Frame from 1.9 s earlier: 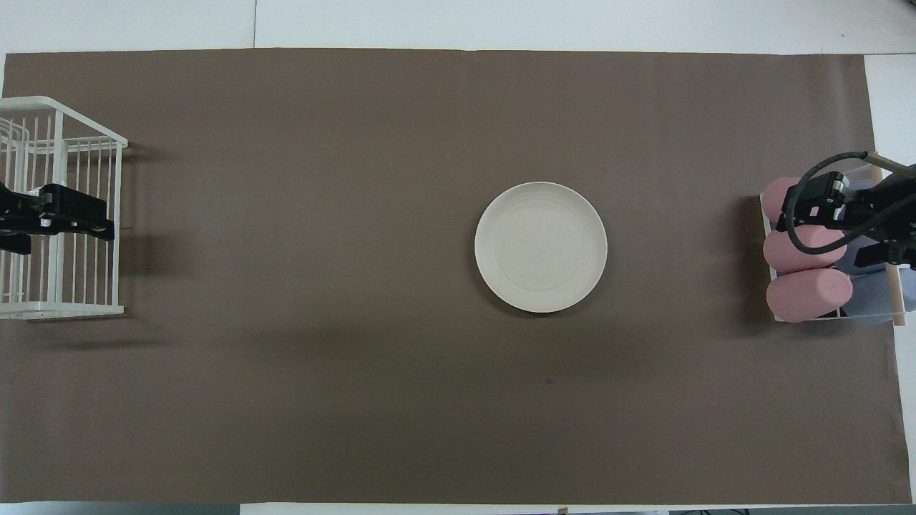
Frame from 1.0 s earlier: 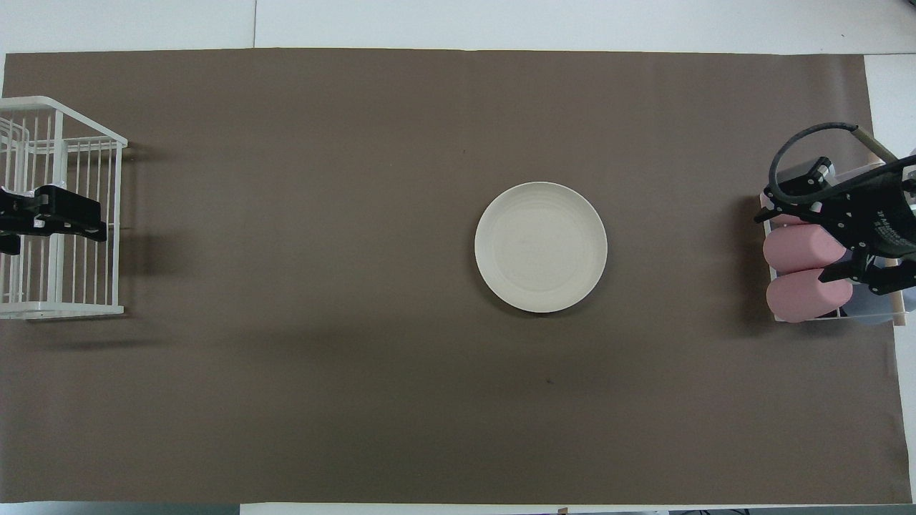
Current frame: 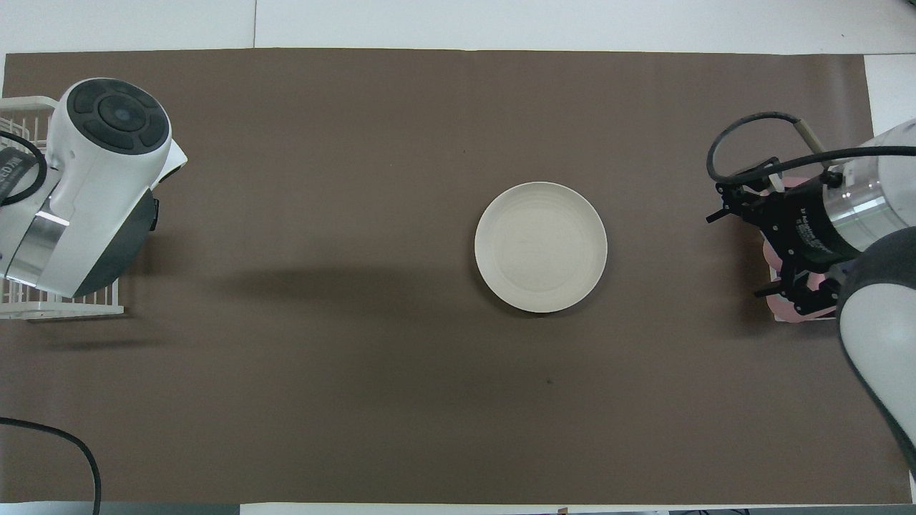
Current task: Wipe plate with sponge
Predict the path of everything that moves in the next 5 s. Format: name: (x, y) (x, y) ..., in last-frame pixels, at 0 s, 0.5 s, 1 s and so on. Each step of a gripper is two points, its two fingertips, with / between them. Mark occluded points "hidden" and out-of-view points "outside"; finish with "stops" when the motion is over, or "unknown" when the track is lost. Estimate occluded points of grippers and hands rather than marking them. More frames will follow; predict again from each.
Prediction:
silver mesh sponge: hidden hidden hidden hidden hidden hidden (176, 236) (214, 246) (253, 255) (298, 261) (346, 284)
robot's left gripper: (115, 225)/(32, 215) (94, 226)/(17, 211) (76, 221)/(13, 211) (46, 217)/(44, 217) (52, 204)/(50, 204) (86, 199)/(83, 199) (162, 210)/(160, 211) (189, 224)/(187, 226) (230, 236)/(229, 238) (267, 251)/(266, 252) (319, 263)/(319, 265)
robot's right gripper: (755, 287)/(711, 219) (678, 314)/(651, 239) (636, 323)/(618, 245) (578, 331)/(572, 251) (581, 333)/(576, 252) (582, 333)/(577, 252) (581, 333)/(575, 253) (561, 337)/(555, 256) (556, 344)/(550, 263) (511, 341)/(507, 260) (426, 348)/(432, 269)

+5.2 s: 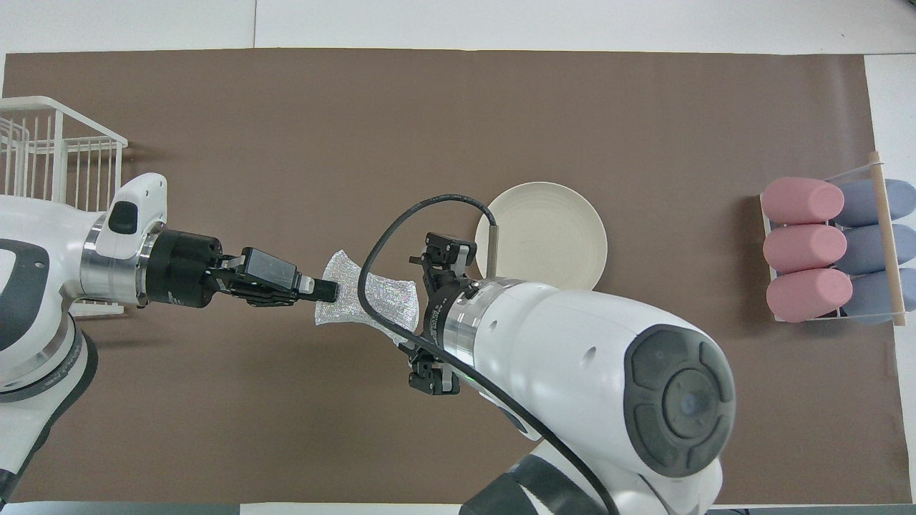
silver mesh sponge: (368, 299) (364, 310) (357, 314) (357, 316) (388, 307) (474, 282) (498, 267) (520, 257) (521, 255) (533, 254) (539, 252)
robot's left gripper: (333, 293)/(333, 293) (332, 309)/(332, 309) (323, 311)/(323, 312) (324, 317)/(324, 317) (313, 321)/(309, 328) (288, 308)/(266, 323) (286, 292)/(250, 309) (275, 303)/(229, 314) (268, 304)/(220, 313) (258, 300)/(207, 308) (255, 300)/(204, 308)
robot's right gripper: (408, 340)/(418, 262) (377, 351)/(385, 283) (374, 332)/(377, 306) (378, 322)/(379, 313) (407, 305)/(406, 298) (497, 270)/(495, 265) (518, 251)/(516, 246) (550, 242)/(547, 238) (543, 247)/(541, 243) (544, 246)/(542, 242) (559, 241)/(557, 237)

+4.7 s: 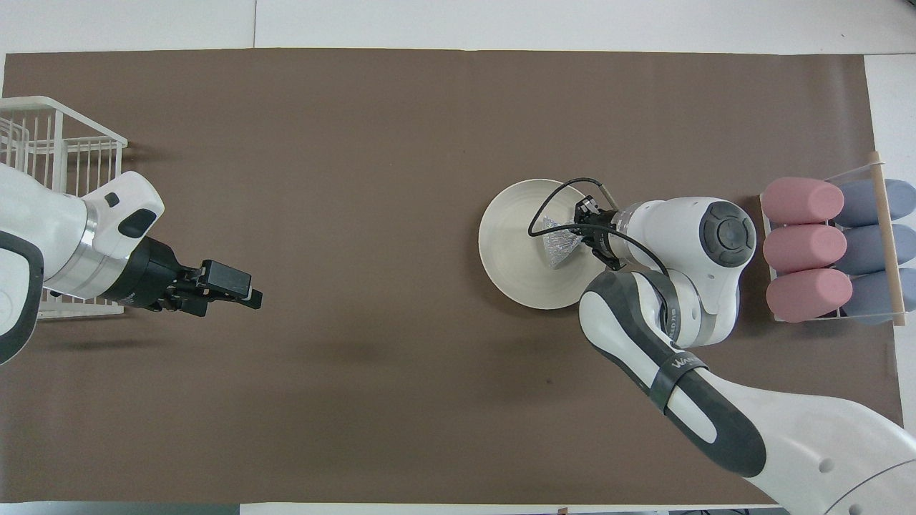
silver mesh sponge: (564, 242) (516, 261) (514, 274) (551, 296) (521, 305) (493, 310) (496, 311) (500, 311) (495, 306) (443, 296) (343, 318)
robot's left gripper: (256, 300)/(204, 308) (255, 299)/(204, 308) (248, 292)/(197, 303) (284, 274)/(252, 299) (336, 251)/(329, 292) (439, 262)/(429, 307) (481, 281)/(468, 320) (482, 294)/(482, 298) (479, 290)/(478, 293) (417, 267)/(416, 270) (323, 300)/(321, 302)
robot's right gripper: (578, 234)/(576, 230) (528, 256)/(526, 252) (532, 267)/(529, 262) (582, 297)/(579, 290) (516, 315)/(514, 308) (518, 310)/(517, 302) (521, 308)/(519, 301) (522, 308)/(521, 299) (582, 326)/(551, 263) (754, 294)/(695, 247) (807, 273)/(736, 252)

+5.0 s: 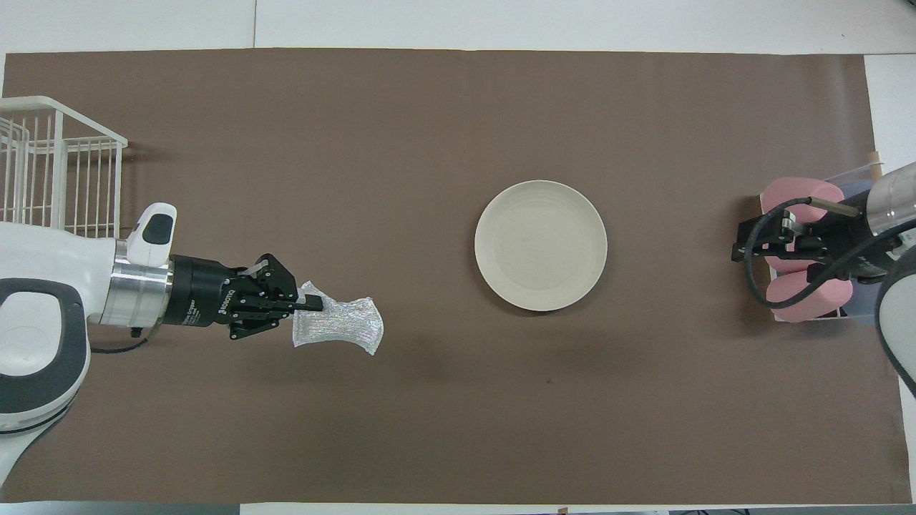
silver mesh sponge: (338, 320) (235, 321) (116, 301) hidden hidden hidden hidden hidden hidden hidden (43, 213)
robot's left gripper: (319, 302)/(318, 304) (221, 300)/(219, 302) (115, 277)/(111, 278) (7, 237)/(1, 237) outside (19, 206)/(14, 206) (45, 212)/(5, 208) (77, 215)/outside (122, 218)/(45, 227) (141, 231)/(67, 257) (129, 256)/(49, 278)
robot's right gripper: (807, 273)/(737, 252) (837, 226)/(765, 231) (841, 208)/(768, 220) (856, 210)/(781, 215) (854, 208)/(777, 209) (860, 208)/(782, 207) stops

